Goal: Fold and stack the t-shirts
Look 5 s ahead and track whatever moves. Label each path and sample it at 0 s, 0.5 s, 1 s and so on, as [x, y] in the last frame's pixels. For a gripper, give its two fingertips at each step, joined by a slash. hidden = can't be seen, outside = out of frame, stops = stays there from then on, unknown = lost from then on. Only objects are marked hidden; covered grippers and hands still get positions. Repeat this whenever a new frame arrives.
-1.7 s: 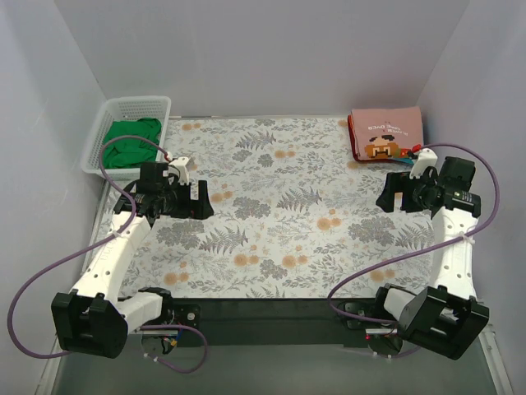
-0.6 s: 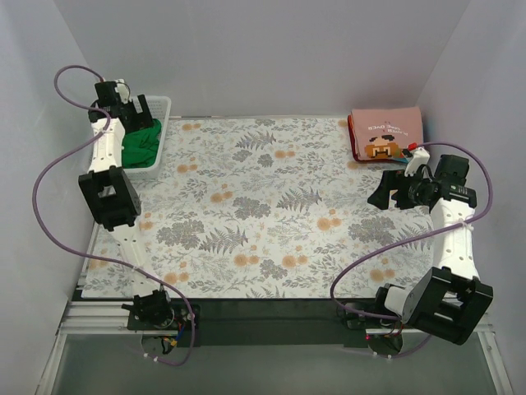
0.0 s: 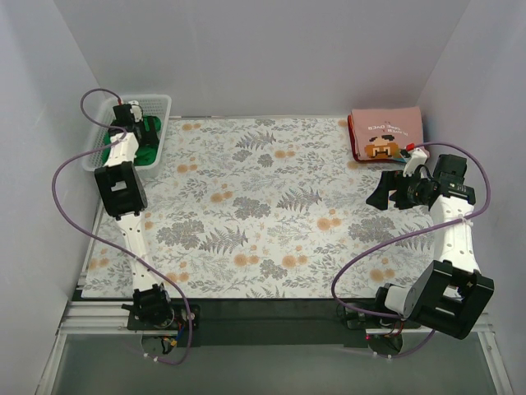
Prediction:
green t-shirt: [131, 143] [130, 128] [149, 113] [215, 98] [245, 156] [254, 194] [254, 194] [255, 193] [258, 188] [264, 181] [271, 164]
robot's left gripper: [131, 145]/[153, 141] [134, 135]/[136, 135] [110, 56]/[113, 56] [185, 23]/[188, 24] [213, 127]/[228, 130] [206, 180]/[222, 185] [227, 226]/[243, 237] [239, 231]/[242, 232] [202, 178]/[204, 178] [181, 139]/[184, 139] [184, 165]/[186, 165]
robot's right gripper: [368, 200]/[389, 197] [367, 200]/[389, 197] [366, 200]/[387, 196] [365, 202]/[386, 198] [365, 202]/[386, 198] [346, 211]/[362, 206] [301, 189]/[312, 180] [287, 193]/[292, 188] [322, 167]/[322, 167] [356, 139]/[356, 139] [363, 166]/[363, 166]

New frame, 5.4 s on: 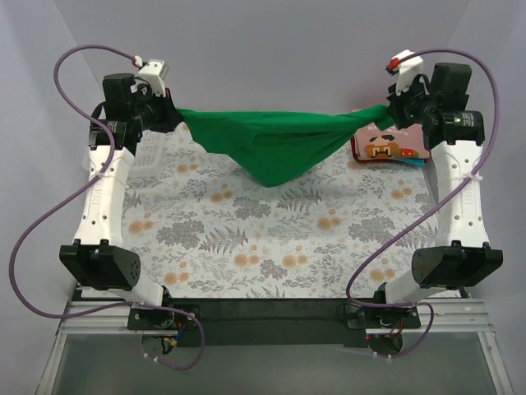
green t-shirt: [277, 140] [262, 142] [265, 178] [255, 187] [250, 191] [250, 191] [250, 191] [252, 189] [258, 189] [253, 186] [253, 186]
robot's left gripper: [179, 117]/[181, 118] [156, 114]/[158, 115] [136, 118]/[139, 119] [179, 117]/[189, 116] [174, 154]/[190, 154] [204, 244]/[214, 256] [209, 257]/[217, 273] [215, 243]/[216, 245] [207, 205]/[209, 207] [193, 170]/[195, 170] [194, 172]/[196, 172]
robot's right gripper: [389, 110]/[389, 110] [435, 98]/[435, 98] [445, 94]/[445, 94] [352, 113]/[374, 103] [335, 163]/[353, 151] [315, 224]/[324, 212] [305, 226]/[318, 210] [310, 206]/[310, 206] [316, 189]/[316, 189] [305, 174]/[310, 165] [282, 174]/[288, 168]

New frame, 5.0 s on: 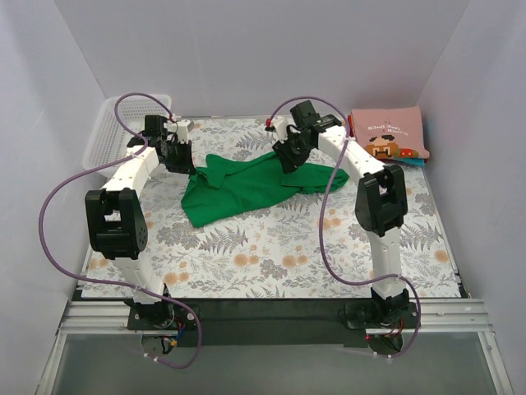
green t-shirt: [253, 186] [252, 186] [252, 185] [265, 163] [261, 167] [275, 162] [275, 59] [257, 116] [262, 146] [263, 161] [264, 187]
robot's left gripper: [194, 172]/[196, 172] [194, 177]/[195, 177] [192, 176]/[194, 177] [162, 142]/[164, 142] [128, 135]/[131, 135] [148, 83]/[151, 83] [138, 25]/[140, 25] [171, 135]/[173, 135] [173, 151]/[175, 152] [177, 215]/[180, 218] [178, 223]/[188, 233]
robot's right gripper: [284, 172]/[290, 166] [278, 186]/[287, 180] [291, 179]/[291, 179] [353, 135]/[353, 135] [394, 125]/[394, 125] [373, 72]/[373, 72] [388, 3]/[388, 3] [351, 119]/[351, 119] [349, 131]/[349, 131] [355, 201]/[355, 201] [348, 217]/[353, 202]

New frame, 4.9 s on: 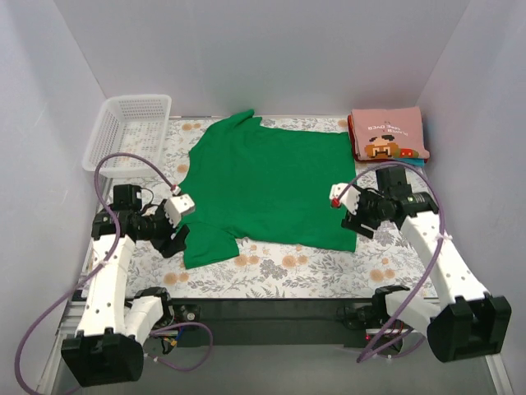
green t-shirt: [264, 187] [264, 187] [264, 195] [264, 202] [264, 202] [262, 215] stops
robot's left gripper: [176, 232]/[186, 247] [184, 201]/[190, 204] [183, 236]/[188, 240] [185, 227]/[191, 232] [190, 229]/[196, 232] [183, 236]/[193, 242] [202, 133]/[215, 137] [204, 135]/[217, 137] [200, 133]/[214, 134] [201, 133]/[214, 134] [211, 129]/[221, 131]
robot's right gripper: [353, 229]/[358, 208] [339, 209]/[342, 205] [341, 206]/[344, 202] [343, 204]/[347, 198] [337, 205]/[341, 200] [339, 216]/[344, 210] [334, 136]/[338, 133] [331, 145]/[339, 141] [330, 145]/[335, 143] stops

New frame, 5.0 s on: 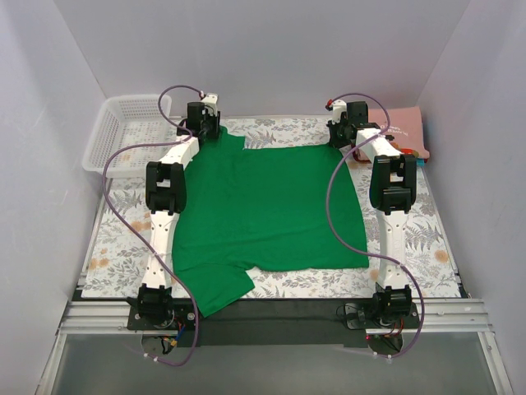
green t-shirt: [263, 214] [262, 215] [262, 214] [262, 216] [263, 222] [264, 227] stops
robot's left gripper: [214, 129]/[220, 130] [210, 130]/[211, 130] [200, 117]/[202, 118] [196, 138]/[198, 138] [193, 165]/[195, 165] [197, 186]/[199, 187] [197, 196]/[198, 196] [193, 188]/[195, 188] [191, 196]/[193, 196] [191, 200]/[193, 201] [190, 205]/[192, 205]
robot's right gripper: [331, 144]/[331, 144] [332, 147]/[332, 147] [335, 140]/[335, 140] [339, 147]/[339, 147] [339, 159]/[339, 159] [341, 159]/[341, 159] [341, 159]/[341, 159] [342, 166]/[342, 166] [343, 179]/[343, 179] [343, 182]/[343, 182] [344, 185]/[344, 185]

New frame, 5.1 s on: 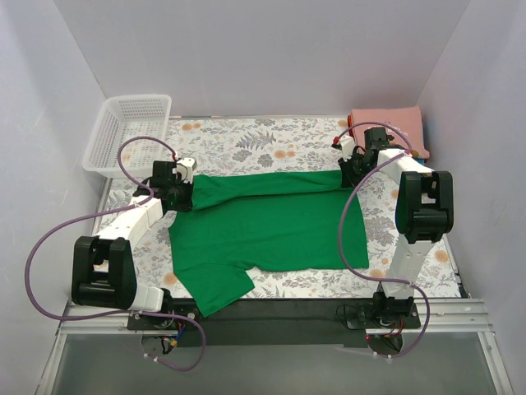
robot's left gripper: [190, 205]/[192, 205] [193, 209]/[201, 212] [211, 192]/[219, 194] [218, 195]/[226, 196] [221, 193]/[229, 194] [228, 202]/[229, 202] [232, 219]/[238, 223] [233, 198]/[241, 201] [240, 201]/[247, 204] [241, 202]/[243, 203] [238, 206]/[241, 208]
robot's right gripper: [344, 185]/[344, 185] [340, 190]/[349, 182] [339, 174]/[341, 172] [338, 184]/[343, 181] [340, 185]/[346, 181] [345, 193]/[352, 187] [347, 194]/[353, 188] [345, 192]/[352, 185] [345, 194]/[350, 187] [349, 190]/[349, 190] [350, 198]/[354, 191]

